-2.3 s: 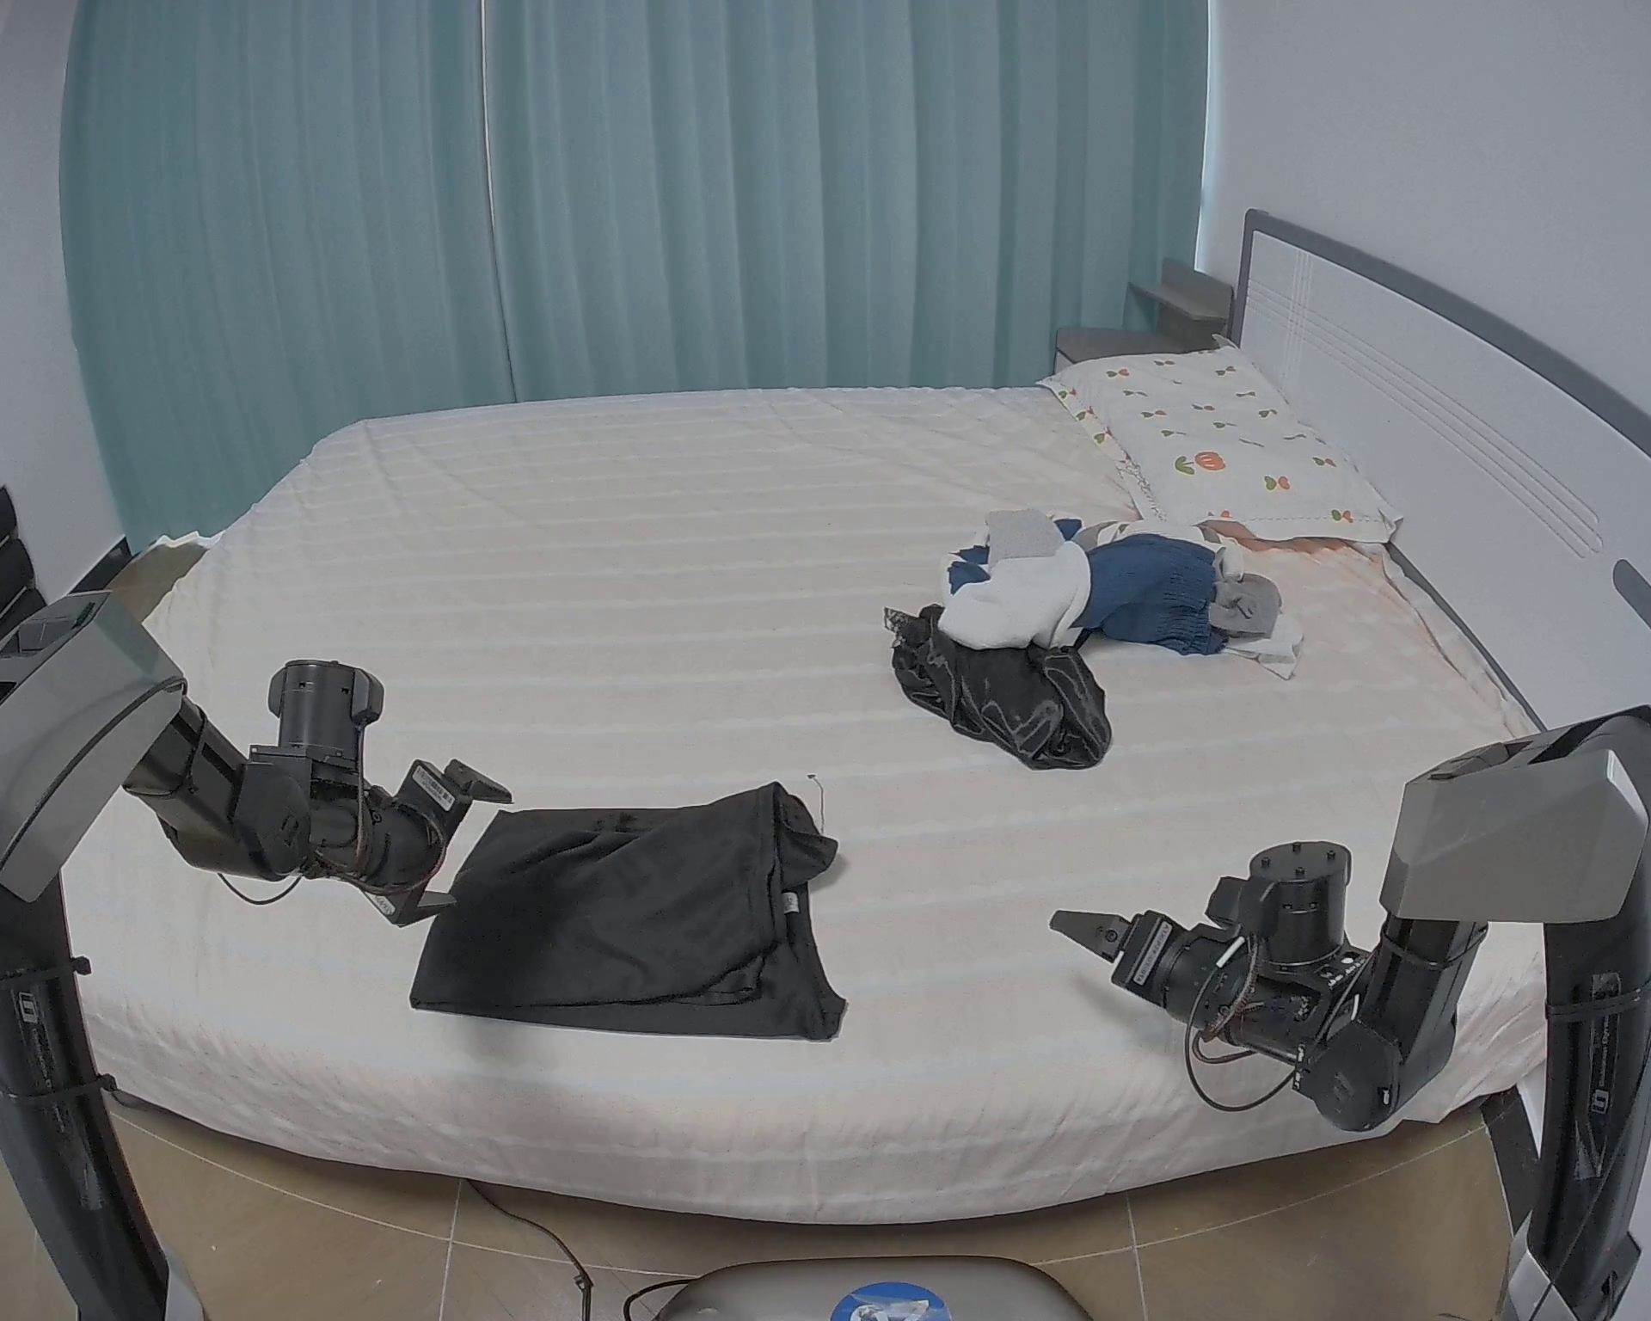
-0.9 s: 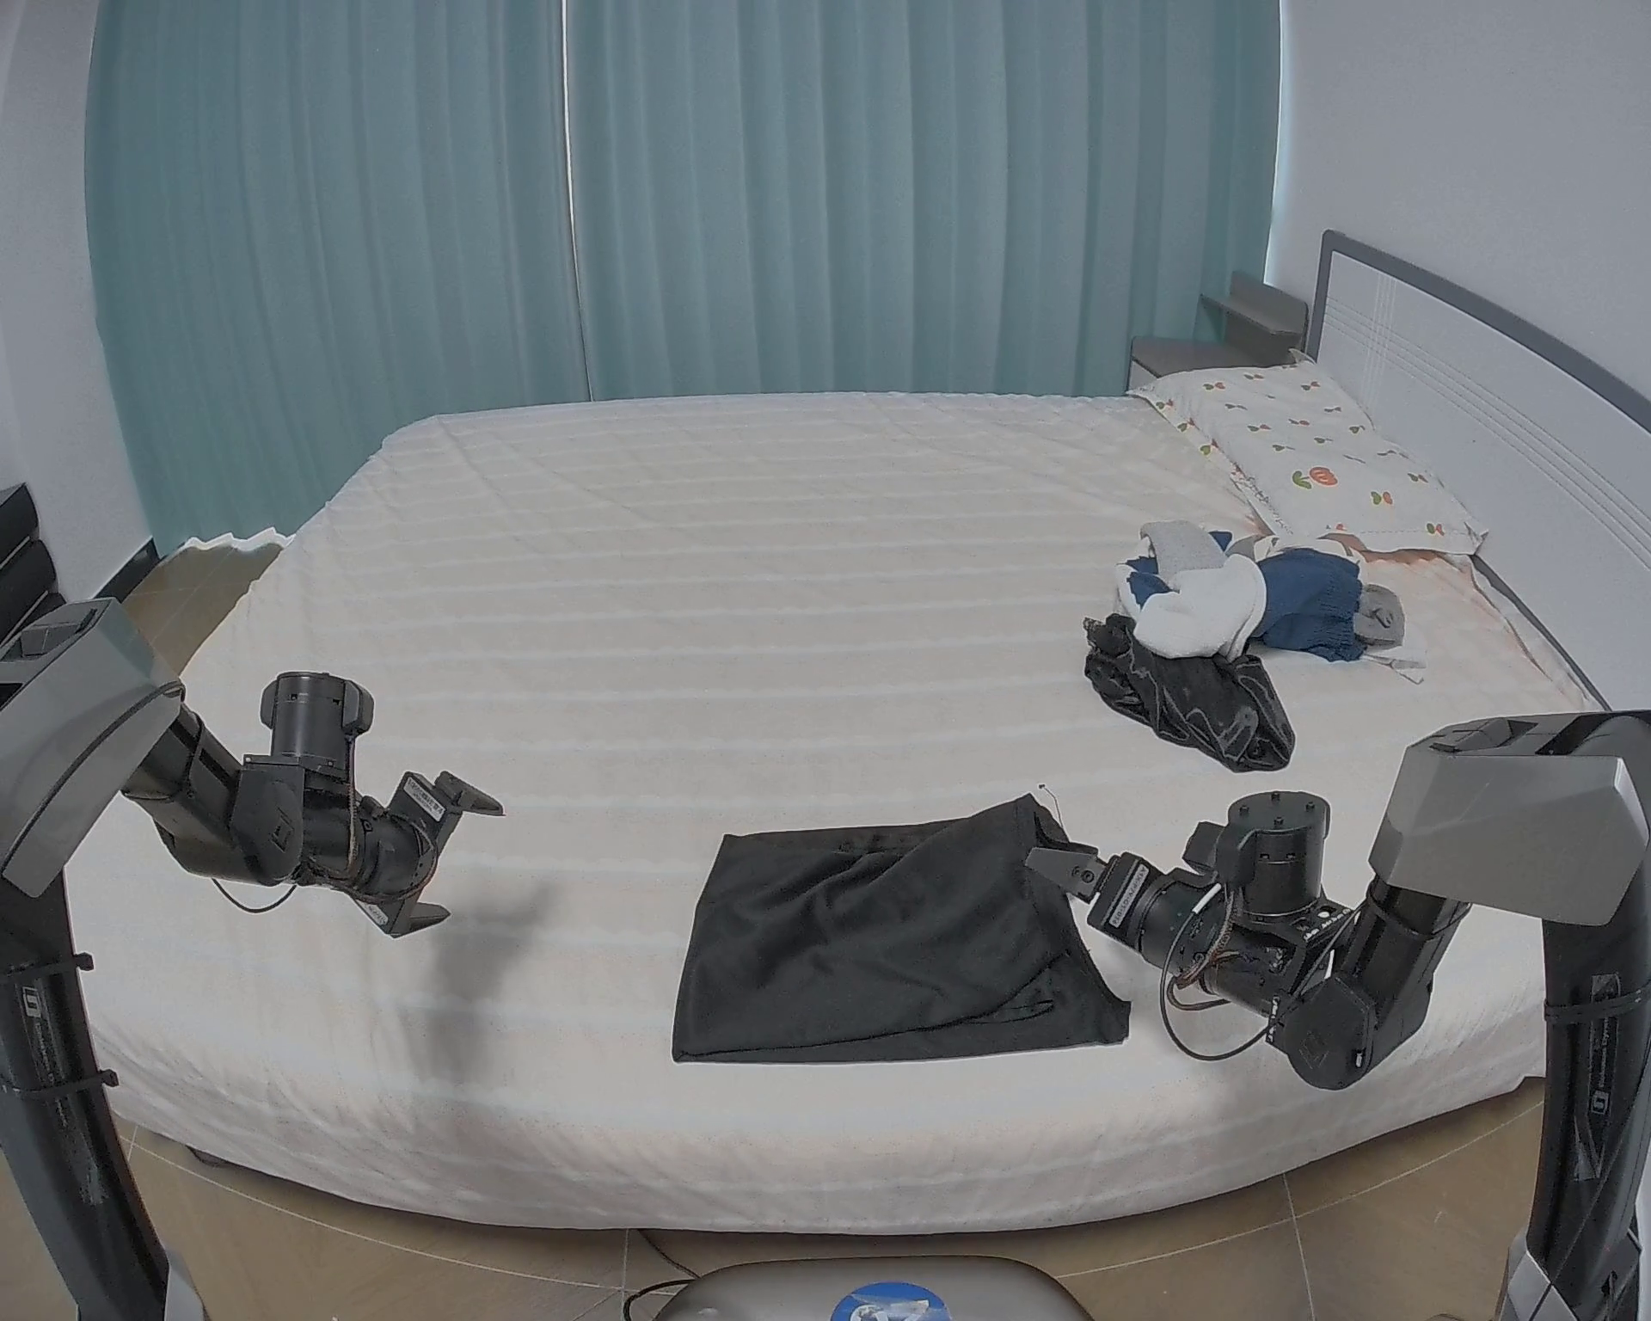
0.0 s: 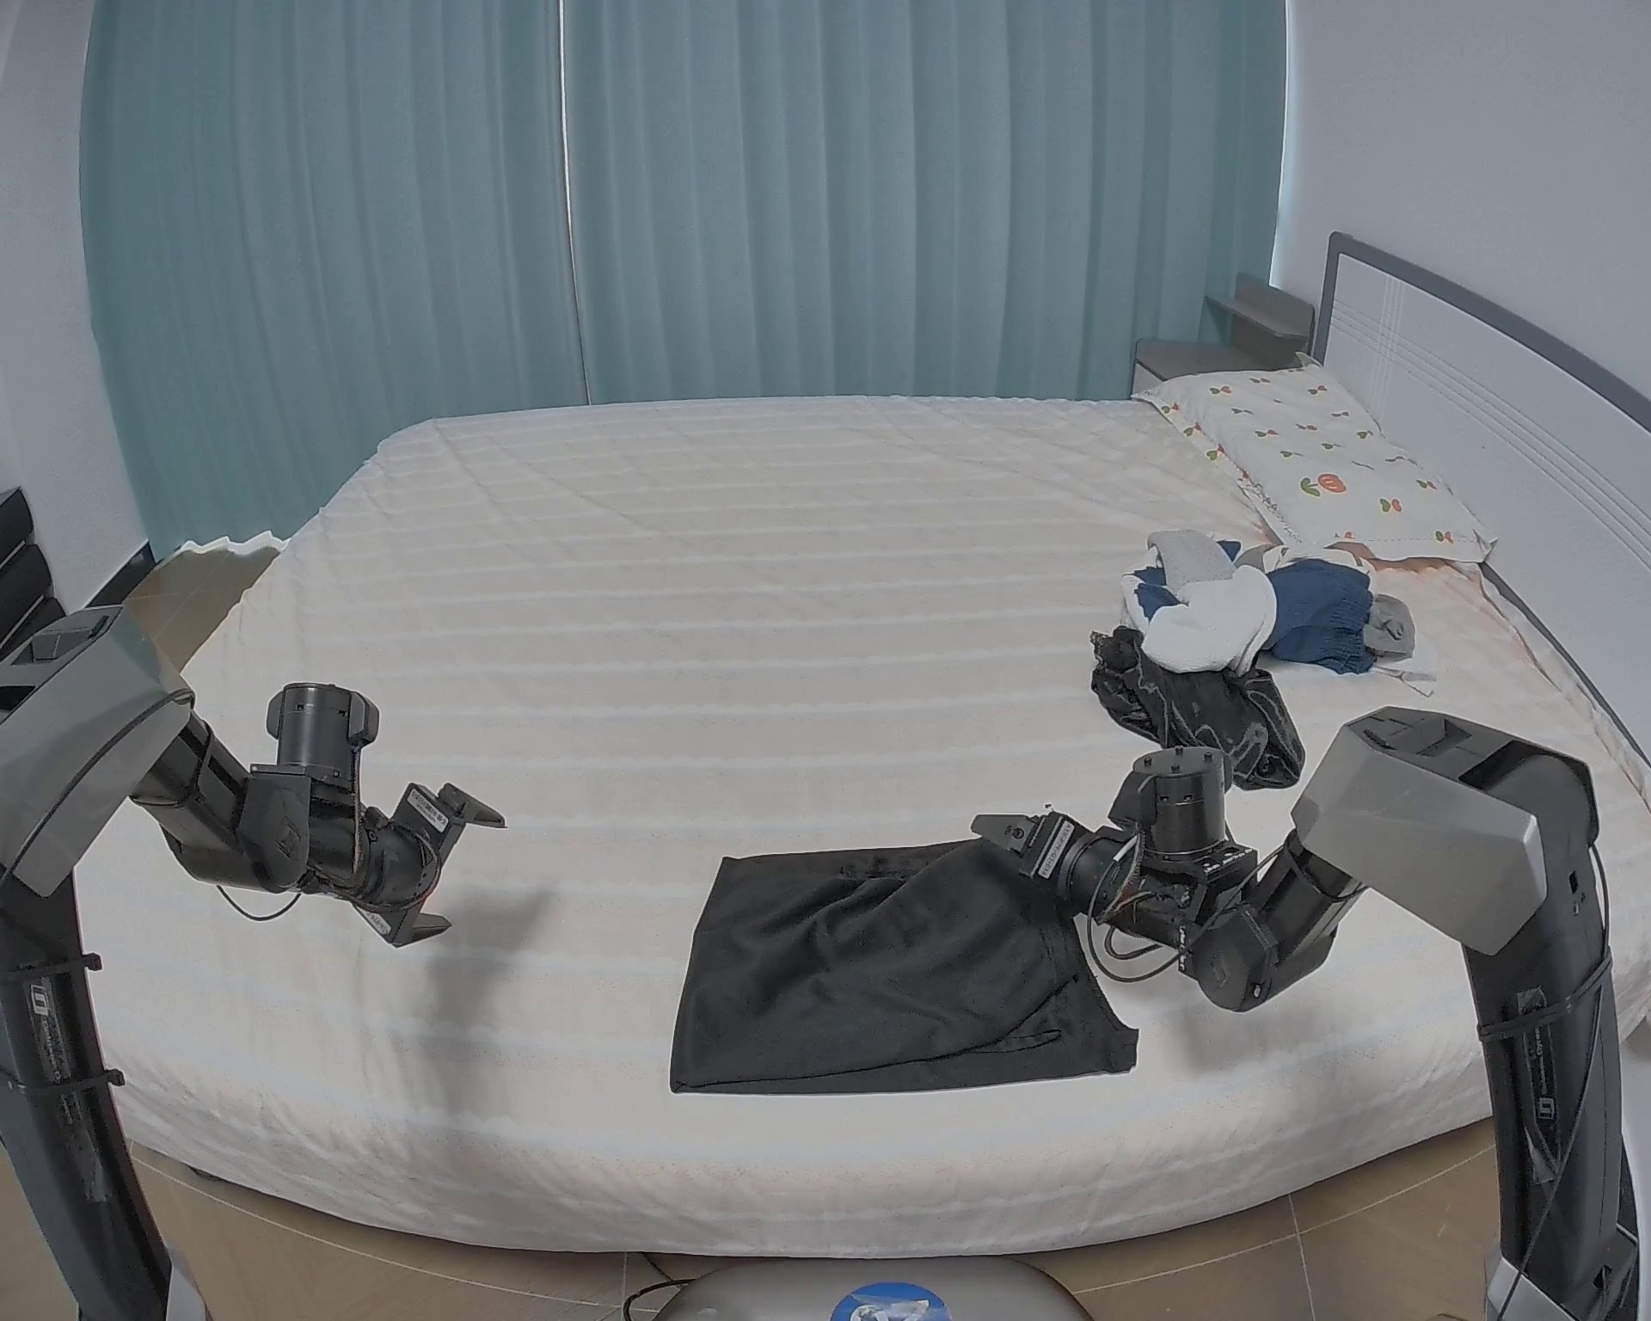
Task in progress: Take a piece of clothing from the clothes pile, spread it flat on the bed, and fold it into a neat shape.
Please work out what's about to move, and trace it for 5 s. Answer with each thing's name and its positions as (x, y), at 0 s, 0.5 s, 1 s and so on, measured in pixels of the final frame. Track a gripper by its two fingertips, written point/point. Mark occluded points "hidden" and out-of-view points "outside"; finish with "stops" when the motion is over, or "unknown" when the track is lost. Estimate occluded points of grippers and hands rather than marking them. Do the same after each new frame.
black folded garment: (895, 968) (895, 965) (896, 965) (897, 965) (898, 965) (900, 965) (907, 967) (911, 968) (911, 998) (913, 1019) (916, 1019)
robot's right gripper: (983, 812)/(1059, 859) (1050, 834)/(1056, 838) (1082, 842)/(1090, 848) (1054, 851)/(1123, 905) (1022, 914)/(1090, 944) (1064, 948)/(1068, 949) (1114, 971)/(1118, 972) (1104, 996)/(1135, 1005) (1066, 877)/(1137, 916) (1079, 901)/(1085, 904) (1104, 855)/(1108, 858)

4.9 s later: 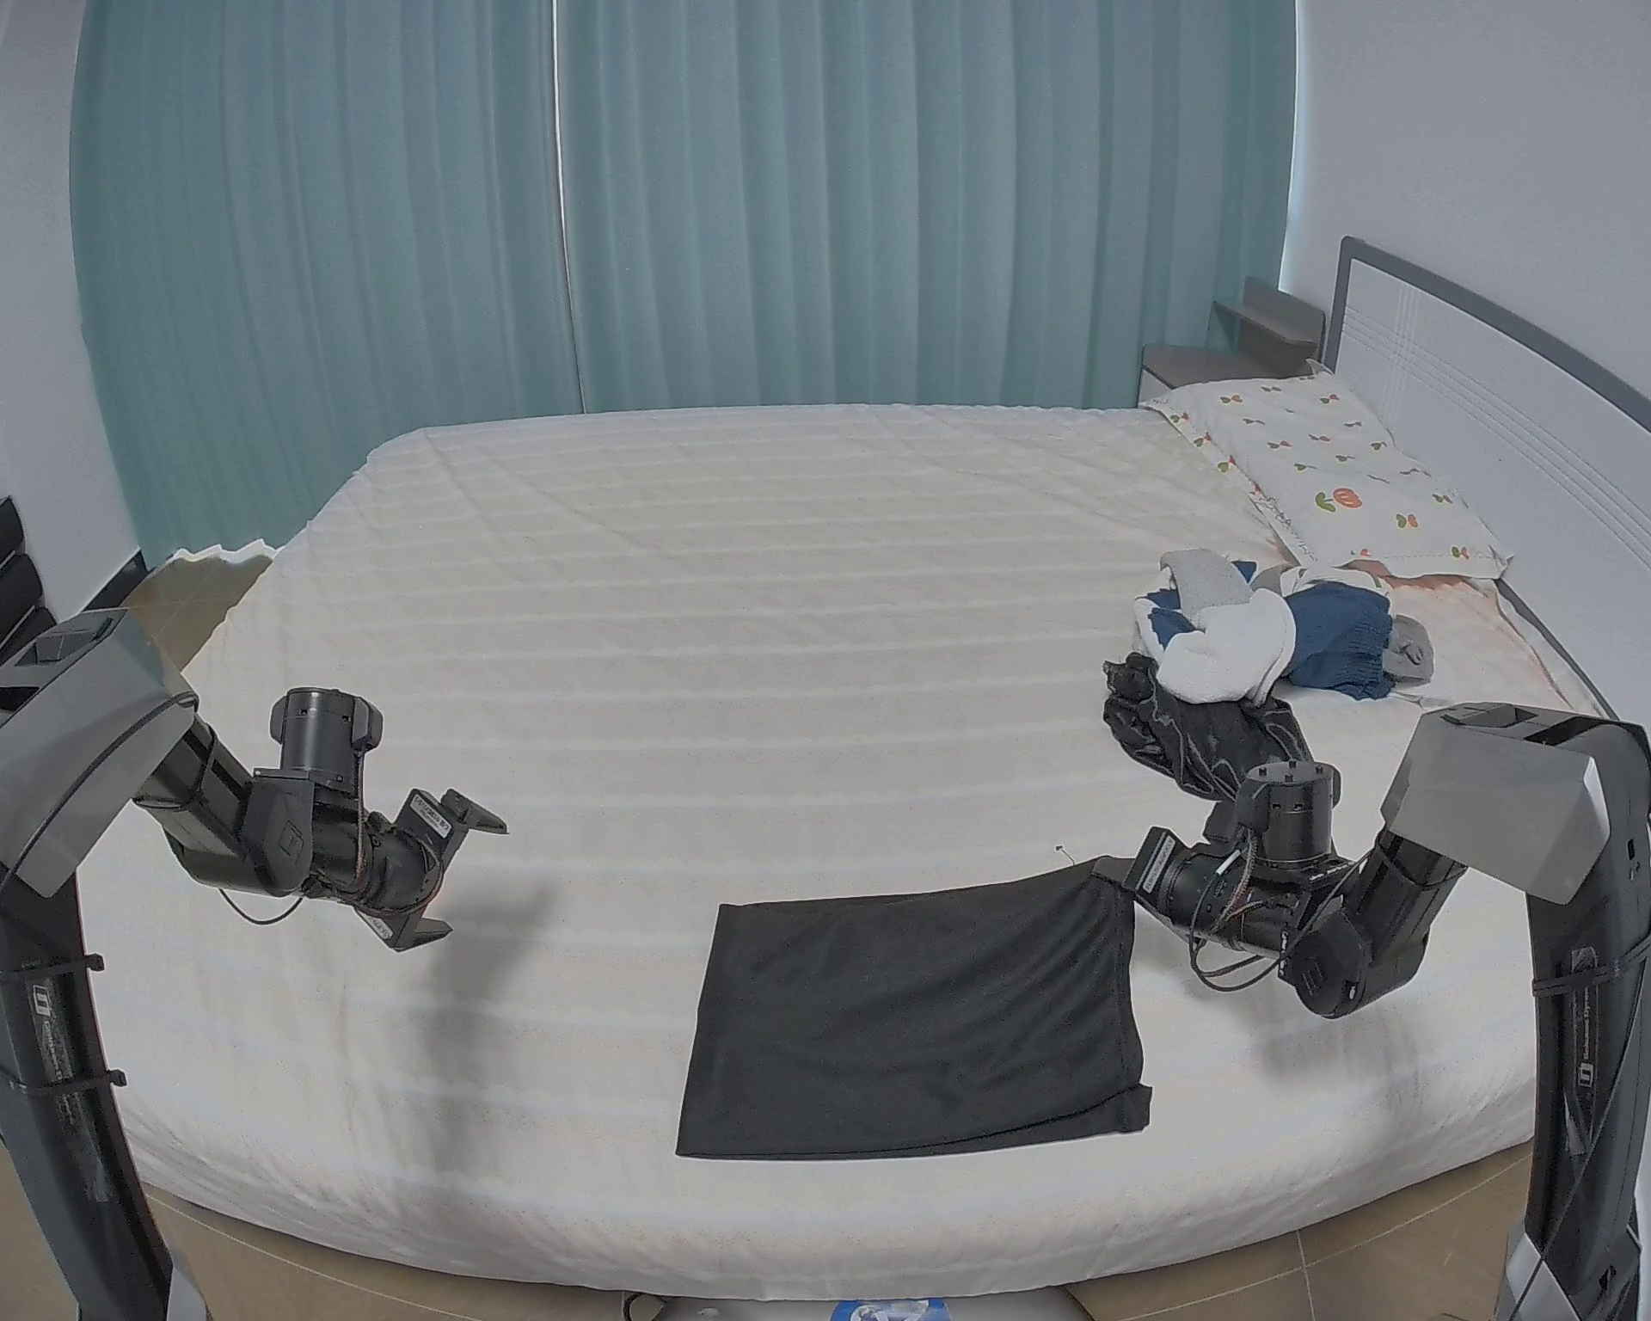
black folded garment: (916, 1019) (916, 1021) (916, 1022) (916, 1022) (921, 1022) (923, 1023) (924, 1024) (924, 1024) (929, 1022) (927, 998) (924, 974)
robot's right gripper: (1102, 857)/(1106, 860) (1099, 862)/(1119, 879) (1090, 923)/(1157, 966) (1039, 1037)/(1114, 1056) (1102, 1059)/(1108, 1060) (1106, 1076)/(1132, 1080) (1095, 932)/(1167, 966) (1096, 886)/(1118, 904) (1113, 866)/(1129, 882) (1131, 899)/(1189, 959) (1159, 878)/(1198, 956)

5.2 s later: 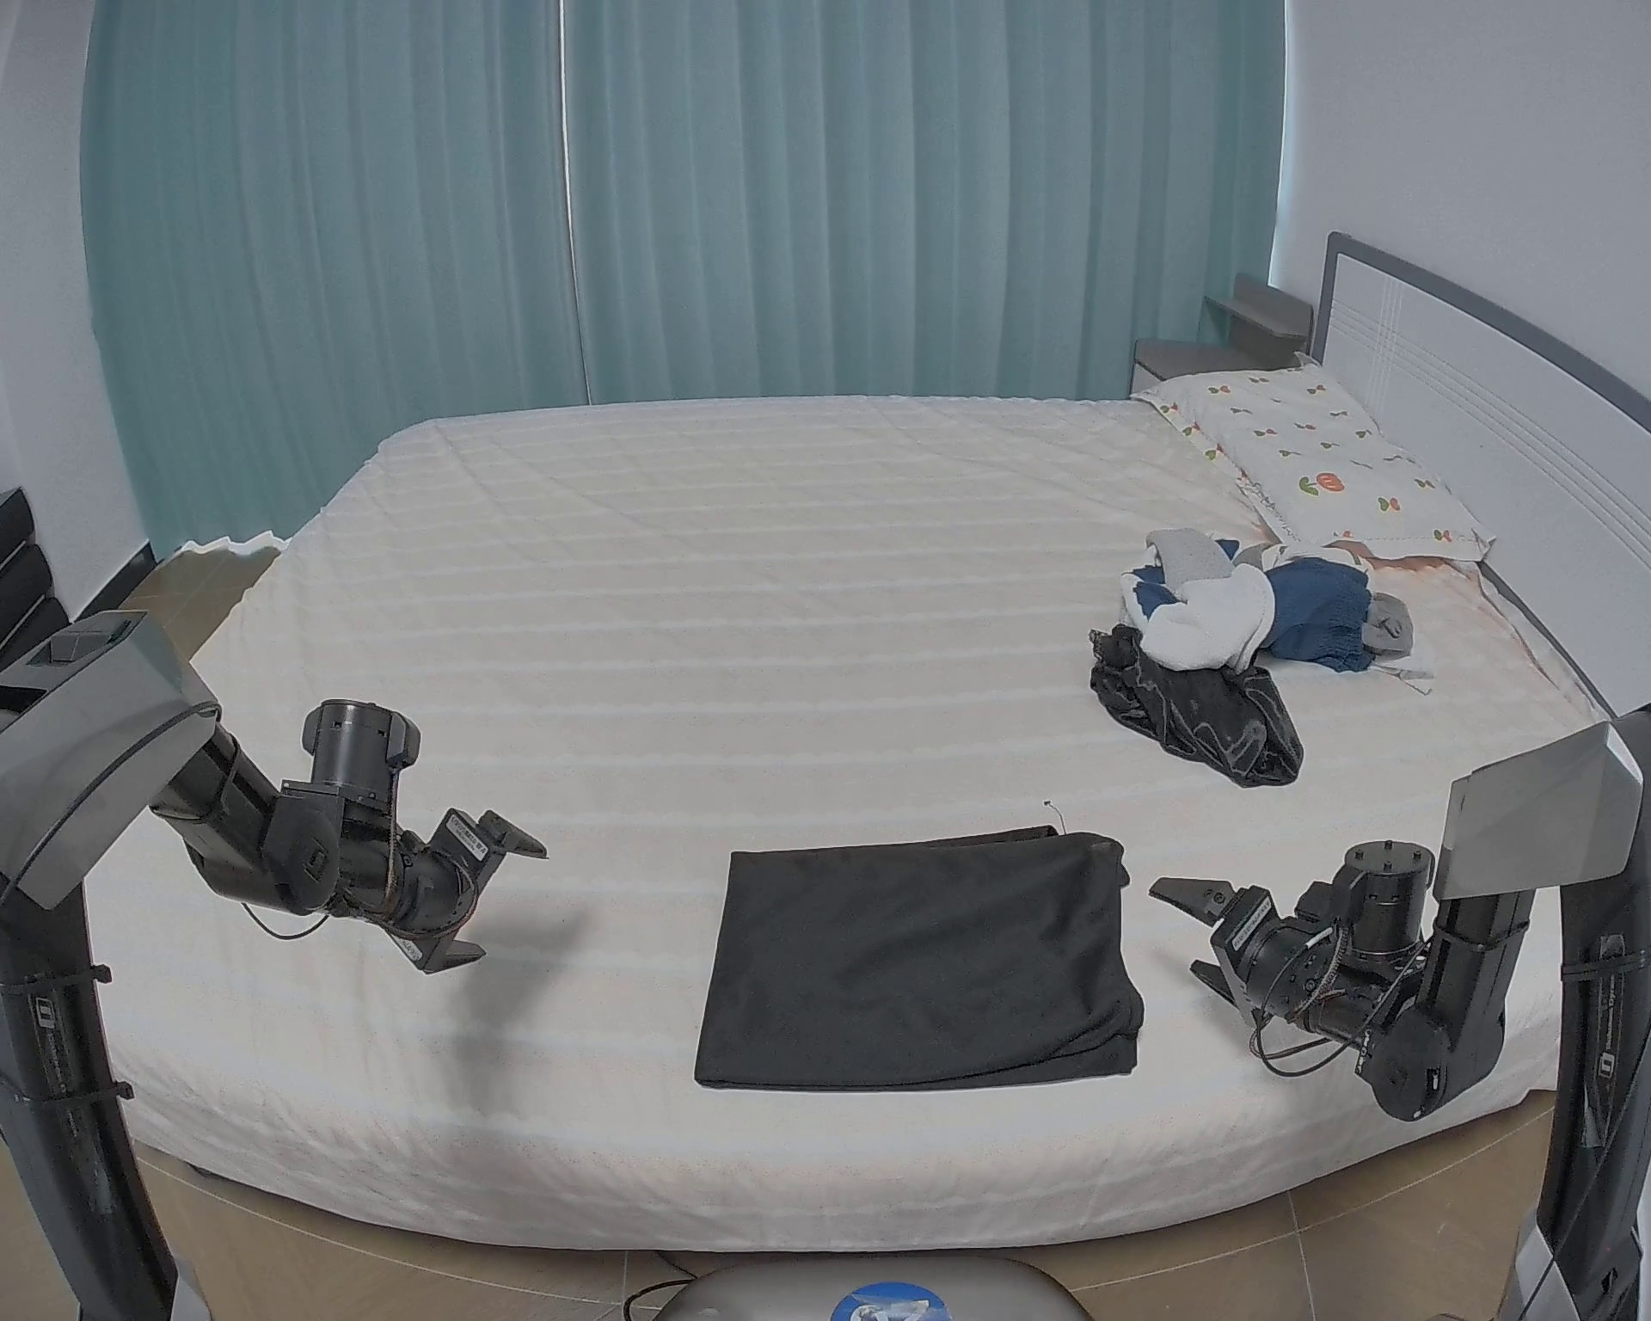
black folded garment: (924, 965) (871, 966) (820, 975) (808, 980) (805, 980) (800, 980) (795, 978) (797, 986) (793, 992) (790, 1002) (789, 1009)
robot's left gripper: (484, 946)/(544, 851) (515, 963)/(581, 870) (534, 940)/(608, 856) (561, 931)/(650, 893) (602, 953)/(691, 921) (633, 944)/(639, 941) (617, 936)/(623, 932) (606, 935)/(612, 931) (594, 944)/(600, 940) (590, 958)/(596, 953) (553, 963)/(631, 904)
robot's right gripper: (1160, 879)/(1197, 956) (1158, 897)/(1196, 973) (1156, 901)/(1194, 977) (1154, 908)/(1194, 982) stops

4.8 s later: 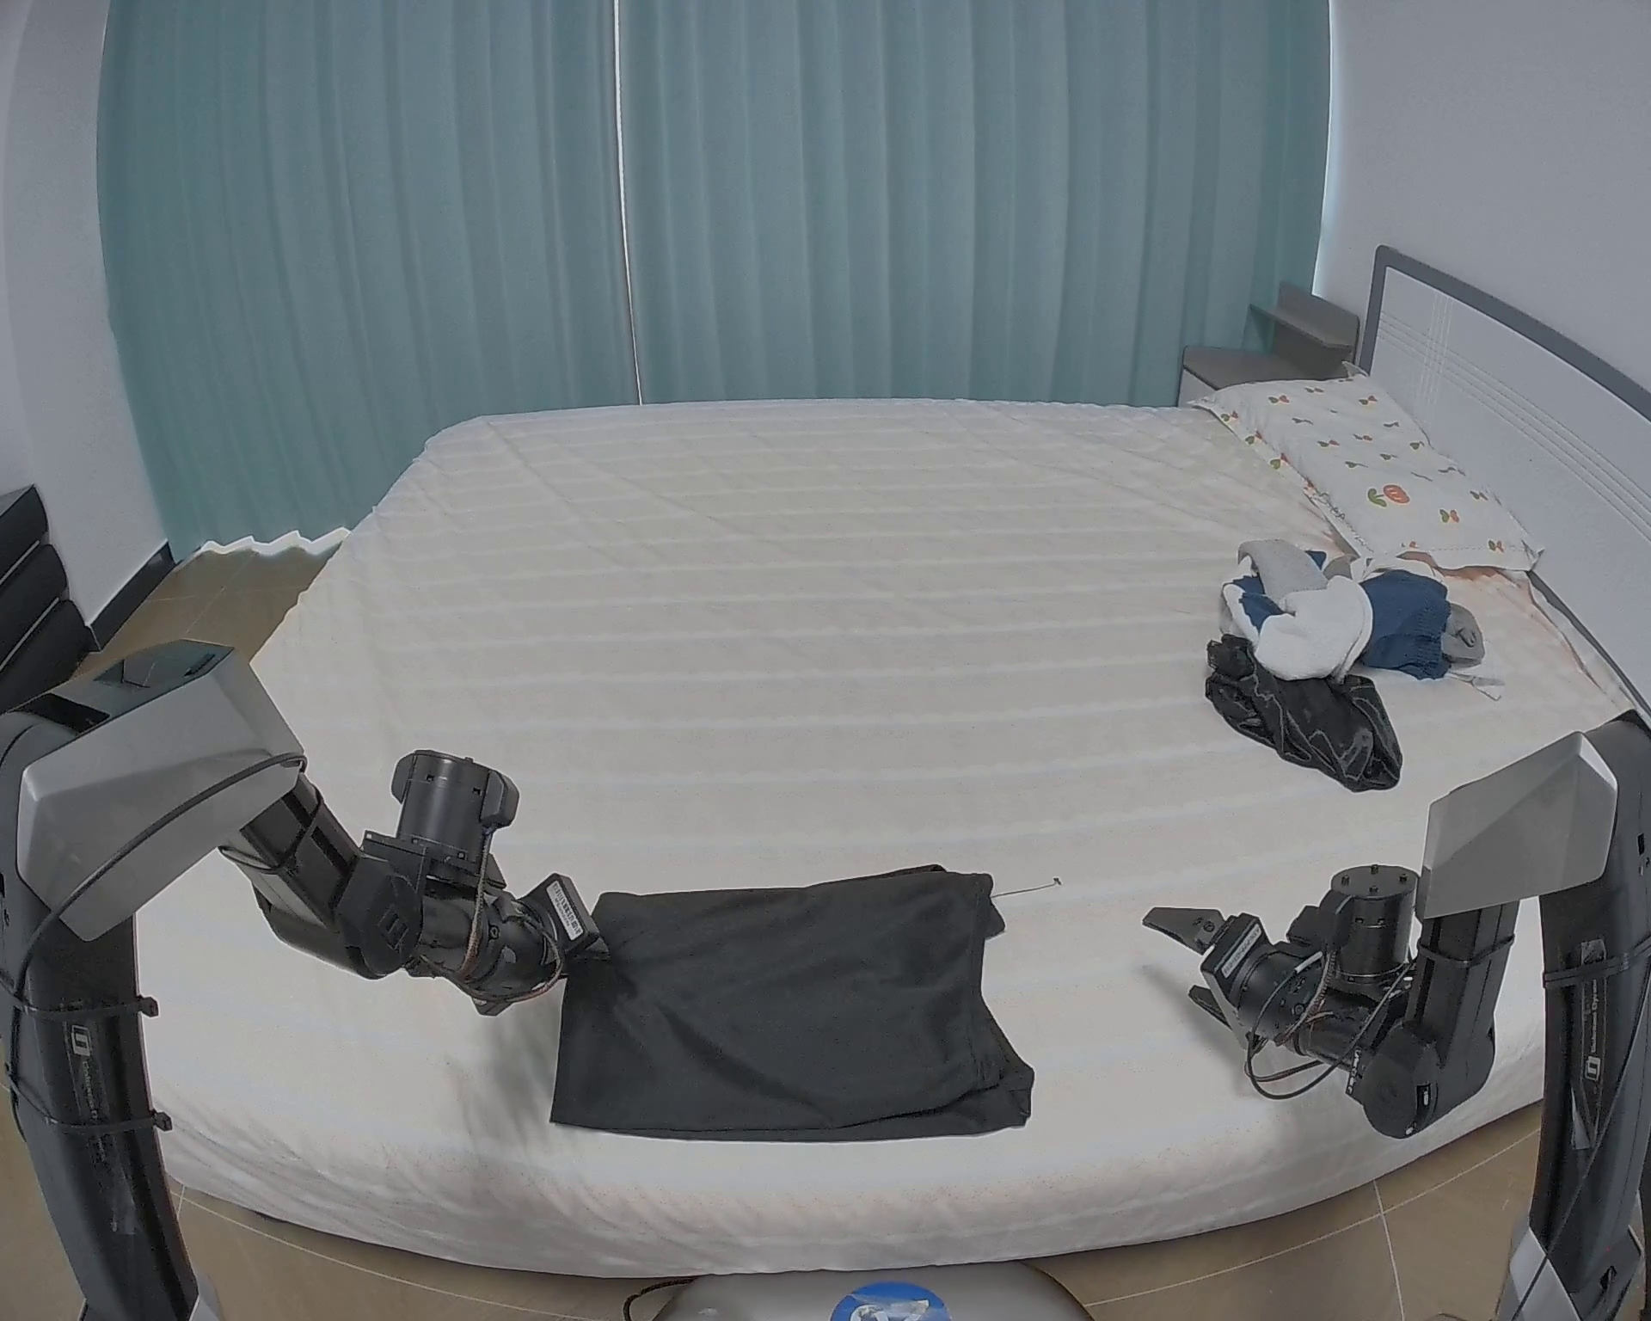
robot's left gripper: (582, 962)/(602, 947) (560, 904)/(643, 837) (580, 918)/(666, 866) (588, 880)/(593, 877) (582, 885)/(587, 881) (582, 890)/(587, 886) (582, 889)/(587, 886) (581, 892)/(587, 888) (543, 911)/(617, 842) (520, 885)/(581, 804) (512, 880)/(571, 799)
robot's right gripper: (1153, 908)/(1195, 981) (1111, 912)/(1165, 972) (1039, 907)/(1105, 962) (1004, 879)/(1074, 934) (964, 844)/(1039, 896) (931, 846)/(985, 879) (968, 826)/(972, 829) (969, 826)/(977, 830) (970, 842)/(1051, 886) (917, 982)/(1011, 1001) (897, 1017)/(990, 1026)

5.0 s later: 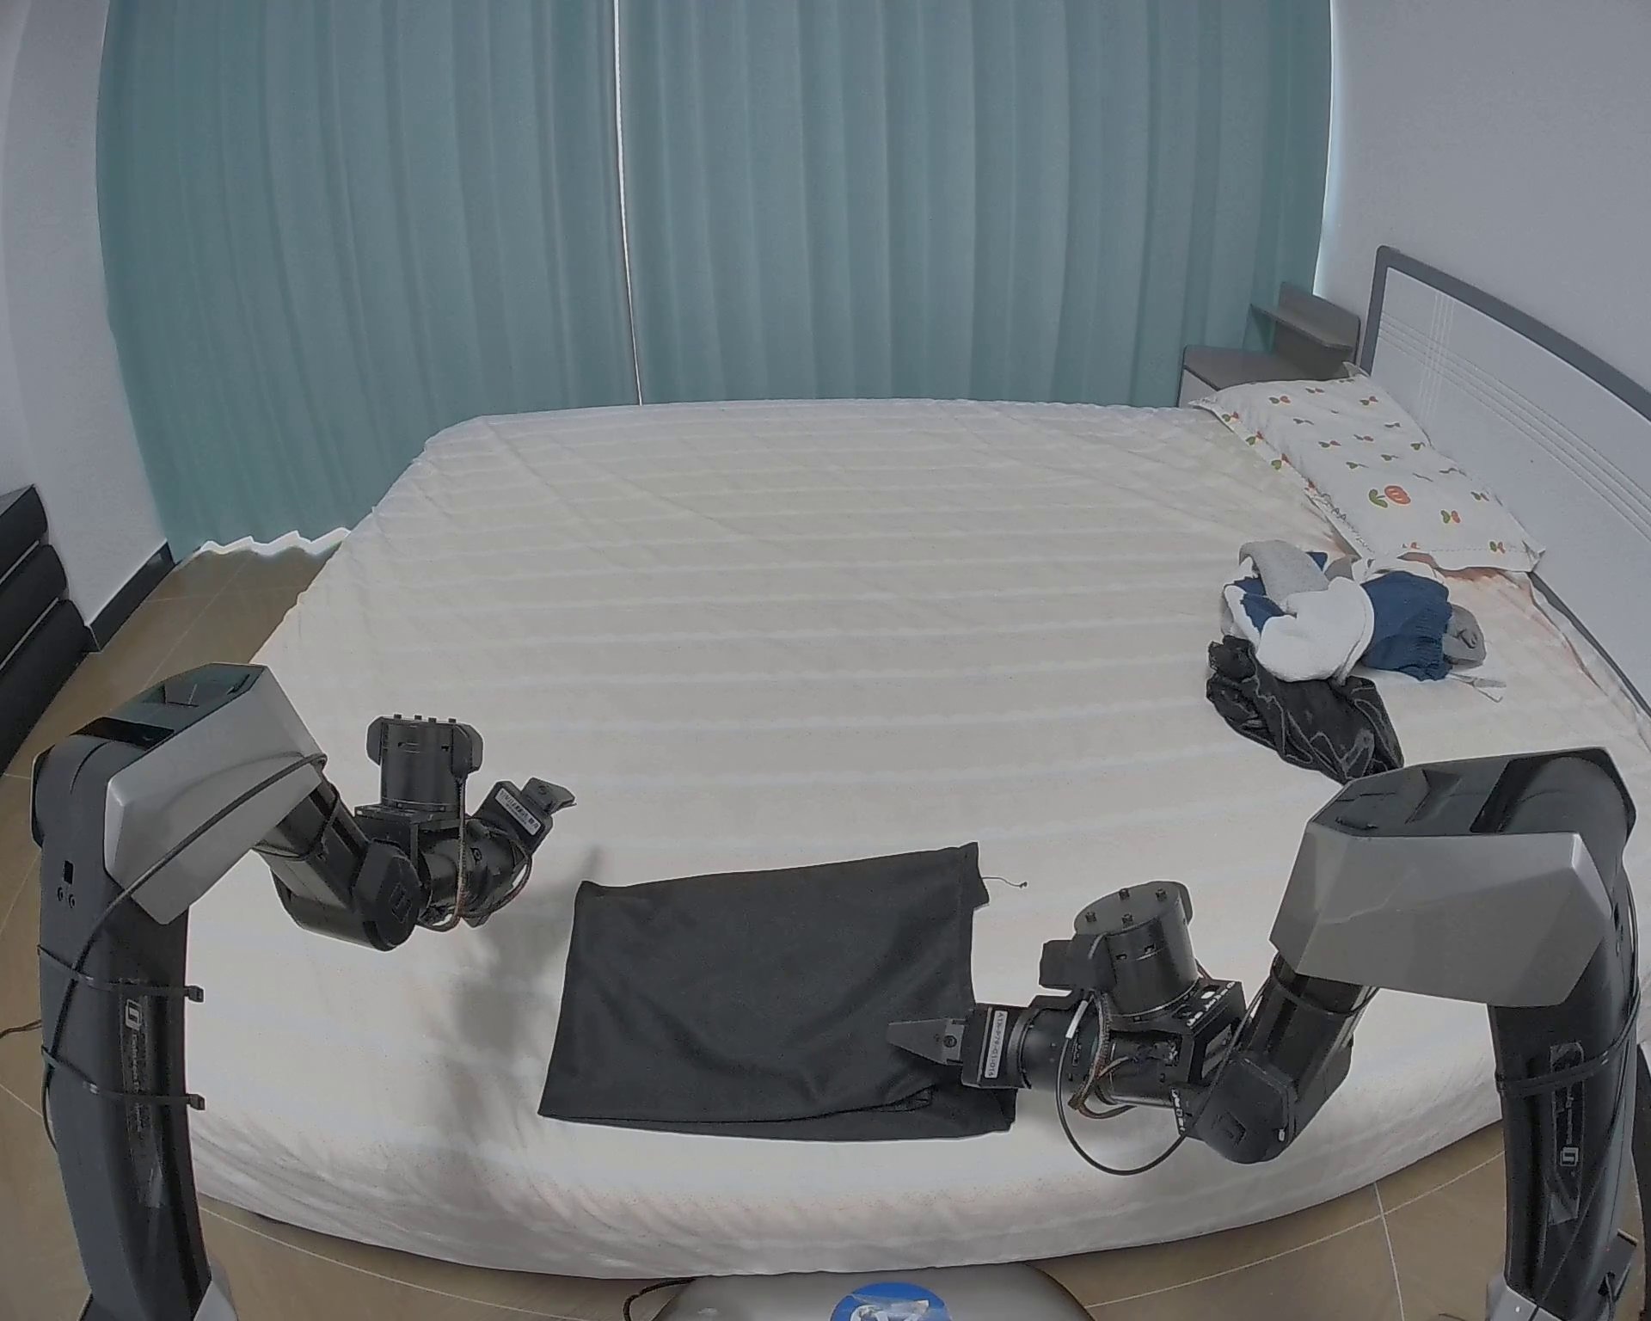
robot's left gripper: (512, 880)/(571, 799) (513, 881)/(572, 800) (513, 881)/(572, 800) (513, 881)/(572, 801) (514, 882)/(574, 802) (515, 883)/(575, 803) (514, 884)/(574, 803) (478, 820)/(540, 732) (352, 748)/(430, 655) (141, 786)/(235, 726) outside/(57, 969)
robot's right gripper: (897, 1017)/(990, 1026) (968, 1050)/(974, 1050) (961, 1063)/(996, 1062) (921, 914)/(1017, 932) (938, 844)/(999, 868) (989, 838)/(994, 840) (955, 831)/(1037, 865) (1089, 815)/(1177, 858) (1305, 771)/(1388, 806) (1523, 909)/(1592, 892) (1582, 1101)/outside

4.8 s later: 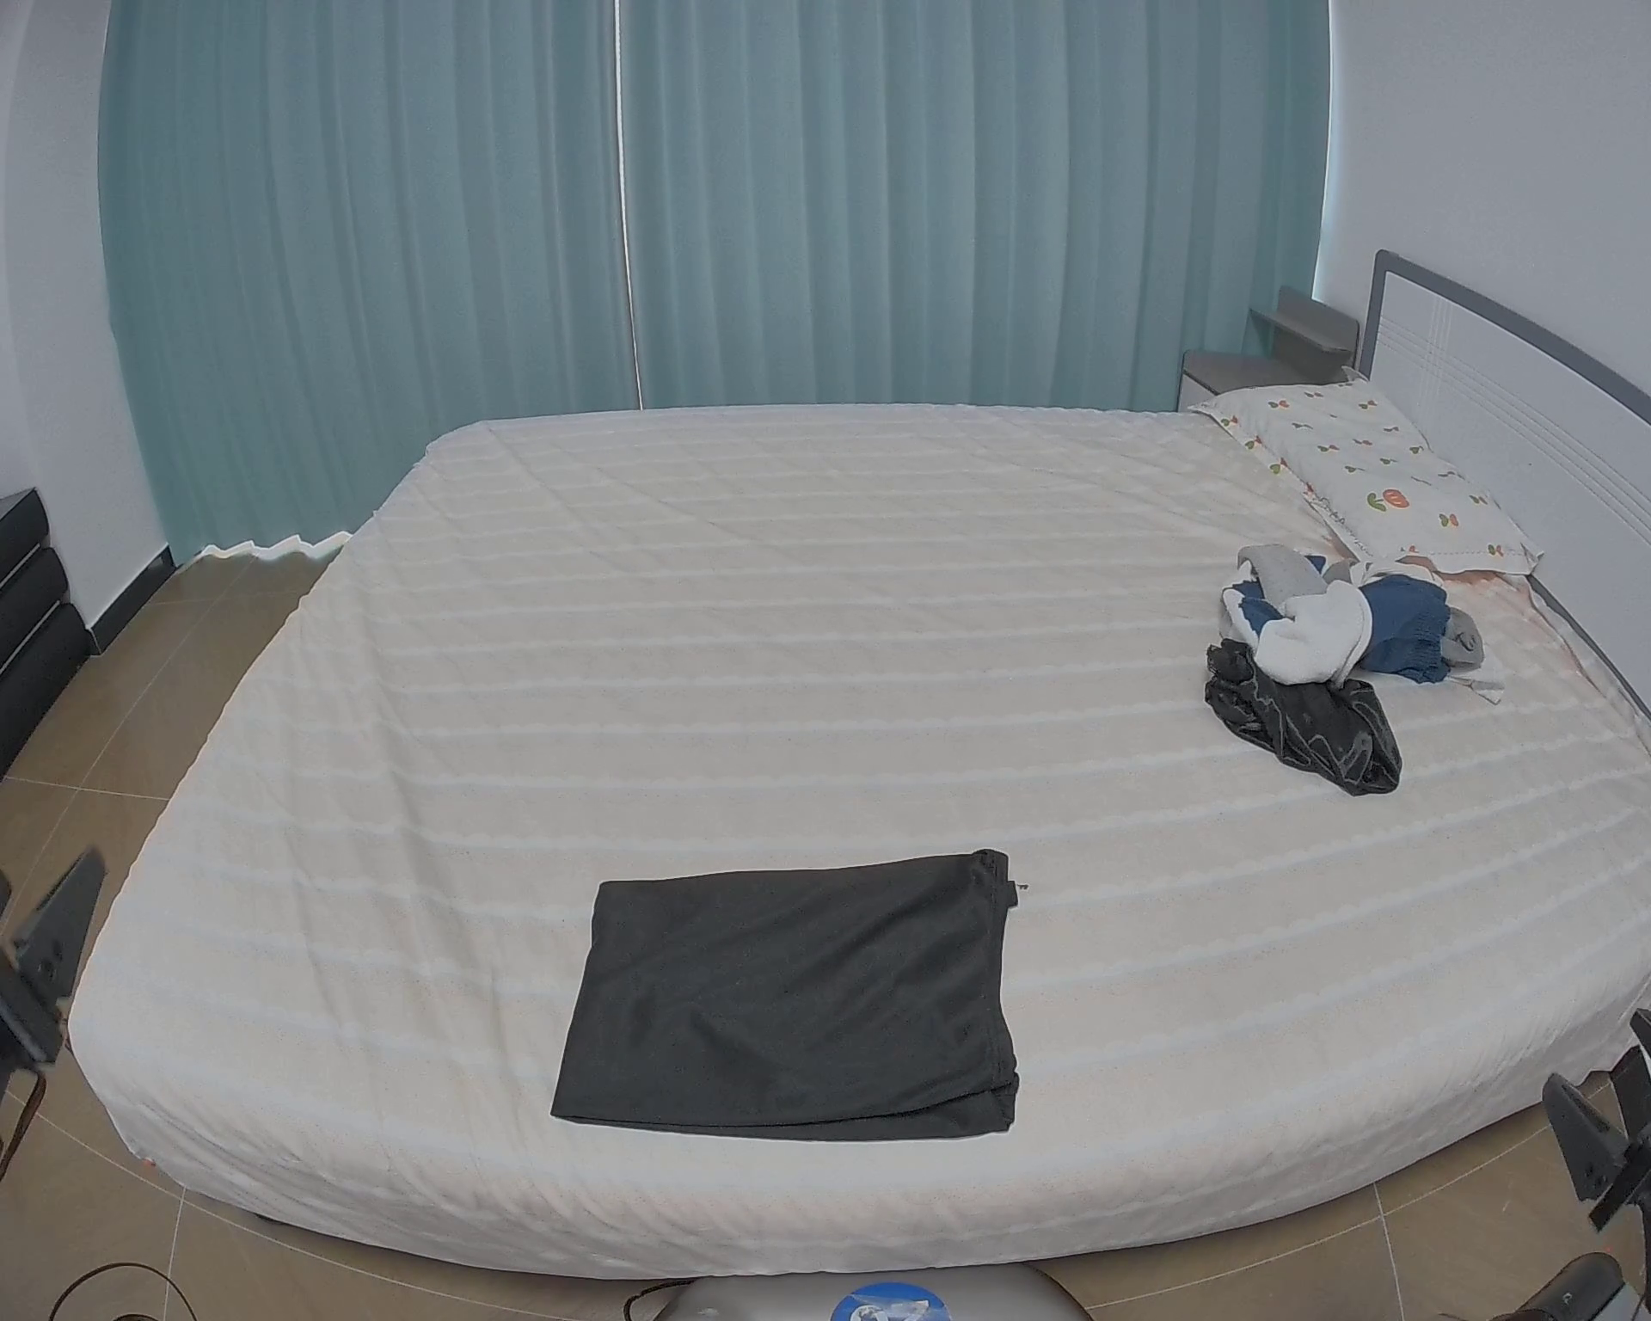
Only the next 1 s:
robot's left gripper: (8, 877)/(98, 853) outside/(31, 1030) outside/(57, 1067)
robot's right gripper: (1558, 1068)/(1639, 1009) (1580, 1110)/outside (1548, 1117)/(1637, 1050)

